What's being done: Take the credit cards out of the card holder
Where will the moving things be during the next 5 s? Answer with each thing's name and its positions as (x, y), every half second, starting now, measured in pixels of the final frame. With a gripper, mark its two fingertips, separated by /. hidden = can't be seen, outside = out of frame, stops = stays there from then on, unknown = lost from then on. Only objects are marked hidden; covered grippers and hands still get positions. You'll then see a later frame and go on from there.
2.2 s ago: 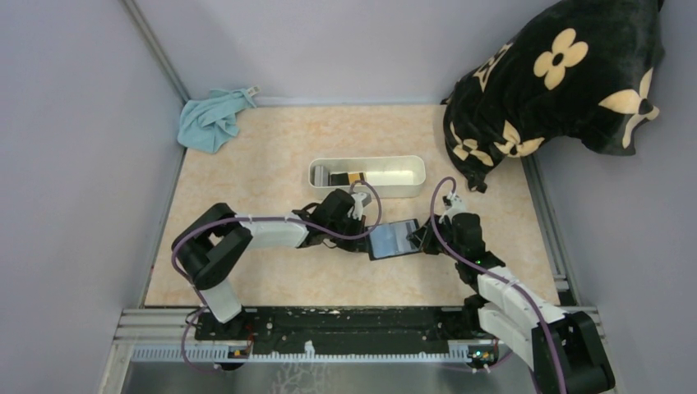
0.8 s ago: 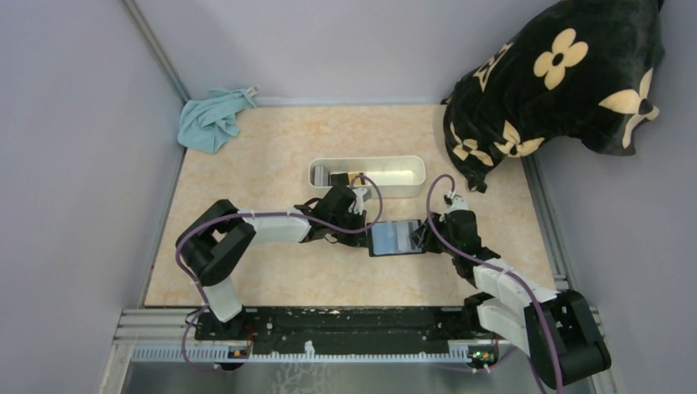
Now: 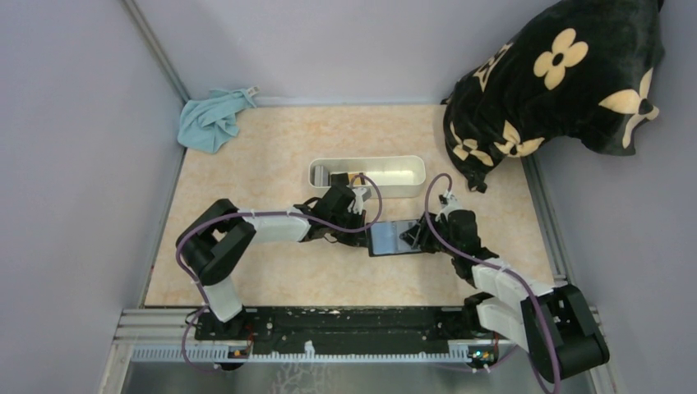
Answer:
silver credit card: (407, 236) (407, 236) (407, 236) (407, 236) (404, 237) (401, 234) (393, 234) stops
robot's right gripper: (401, 235)/(408, 236) (409, 234)/(416, 236) (411, 234)/(419, 236) (408, 234)/(416, 236) (400, 235)/(408, 237) (395, 231)/(402, 232) (387, 237)/(393, 238) (396, 230)/(400, 231) (400, 231)/(400, 231) (400, 229)/(405, 230) (396, 232)/(405, 234)

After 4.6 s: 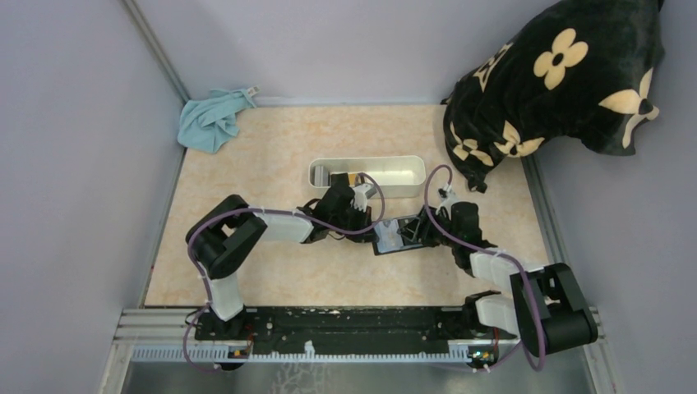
silver credit card: (389, 235) (389, 235) (389, 234) (389, 234) (390, 232) (394, 231) (399, 229) (404, 229) (400, 218) (397, 206) (391, 208)
robot's left gripper: (378, 239)/(378, 239) (379, 238)/(379, 238) (379, 238)/(379, 238) (379, 238)/(379, 238) (378, 238)/(378, 238) (378, 238)/(378, 238) (378, 238)/(378, 238) (378, 237)/(378, 237) (371, 233)/(380, 236) (368, 213)/(376, 220) (372, 211)/(373, 217)
robot's right gripper: (399, 230)/(408, 232) (394, 232)/(402, 234) (393, 231)/(398, 232) (386, 236)/(391, 237) (385, 236)/(390, 237) (394, 231)/(397, 232) (400, 229)/(403, 230) (407, 229)/(407, 229) (417, 219)/(417, 219) (404, 206)/(404, 206) (399, 209)/(399, 209)

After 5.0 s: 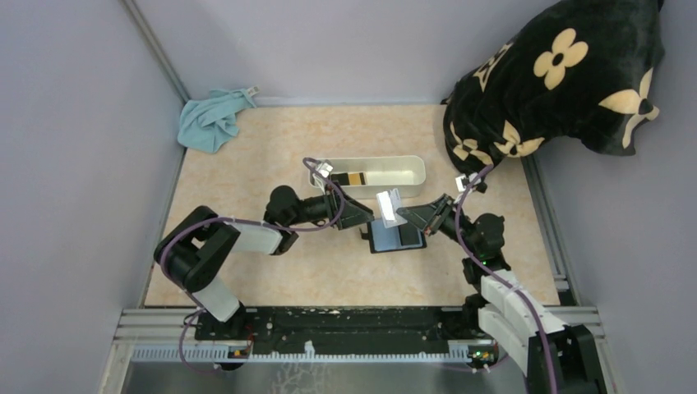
silver credit card: (391, 208) (382, 212) (384, 208) (381, 197) (349, 162) (324, 165) (323, 168) (322, 171) (323, 173) (326, 175) hidden
robot's left gripper: (372, 211)/(373, 217) (374, 209)/(375, 214) (376, 211)/(376, 211) (375, 197)/(375, 197) (340, 153)/(340, 153) (321, 162)/(321, 162) (318, 167)/(318, 167) (319, 170)/(319, 170) (319, 175)/(319, 175) (315, 172)/(320, 171) (341, 153)/(348, 155)
robot's right gripper: (398, 209)/(398, 209) (390, 213)/(390, 213) (390, 210)/(390, 210) (393, 206)/(397, 206) (403, 207)/(408, 208) (402, 217)/(408, 218) (403, 222)/(408, 223) (404, 225)/(410, 225) (405, 224)/(411, 225) (406, 224)/(411, 225) (413, 224)/(417, 224)

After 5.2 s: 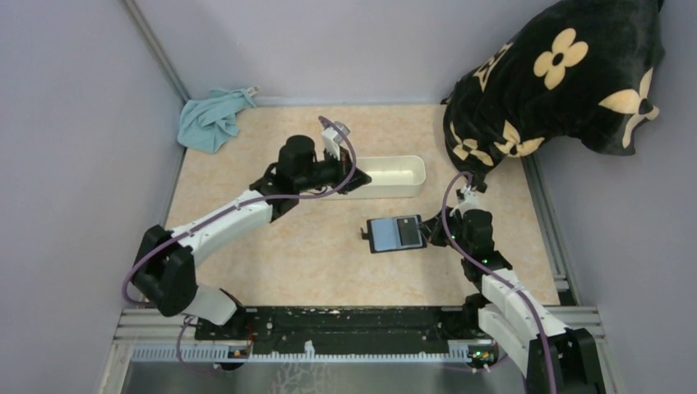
black credit card: (408, 232) (408, 232) (408, 232) (408, 232) (408, 232) (408, 232) (407, 230) (403, 230) (401, 230) (398, 231) (392, 228)
robot's left gripper: (369, 176)/(369, 176) (391, 211)/(394, 213) (393, 229)/(396, 230) (394, 231)/(399, 232) (395, 230)/(404, 231) (397, 230)/(405, 230) (397, 230)/(405, 230) (400, 231)/(401, 231) (394, 232)/(396, 232) (393, 232)/(393, 232) (387, 229)/(387, 229)

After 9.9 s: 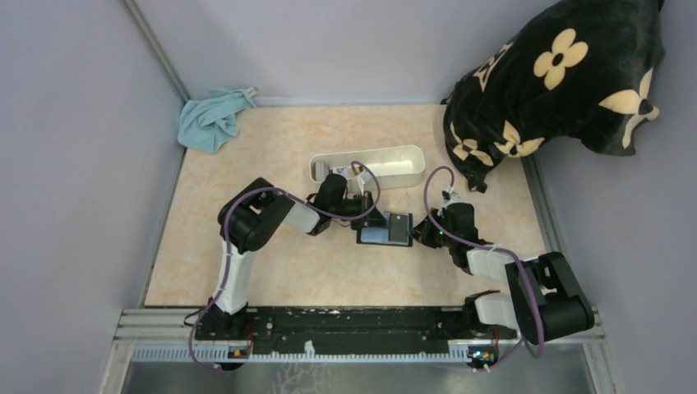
black credit card: (399, 227) (399, 227) (389, 227) (376, 226) (372, 228) (368, 230) (367, 231) (370, 232) (371, 232) (369, 232) (365, 231)
robot's left gripper: (390, 227)/(390, 227) (389, 227)/(389, 227) (377, 227)/(377, 227) (365, 227)/(365, 227) (360, 221)/(360, 221) (360, 223)/(360, 223) (358, 226)/(360, 226) (362, 227)/(365, 226) (365, 226)/(367, 226) stops
robot's right gripper: (409, 232)/(409, 232) (409, 232)/(409, 232) (408, 232)/(408, 232) (408, 232)/(408, 232) (408, 232)/(408, 232) (404, 229)/(404, 229) (401, 232)/(402, 232) (390, 234)/(390, 234) (384, 236)/(384, 236) (375, 231)/(379, 232) (372, 230)/(374, 230)

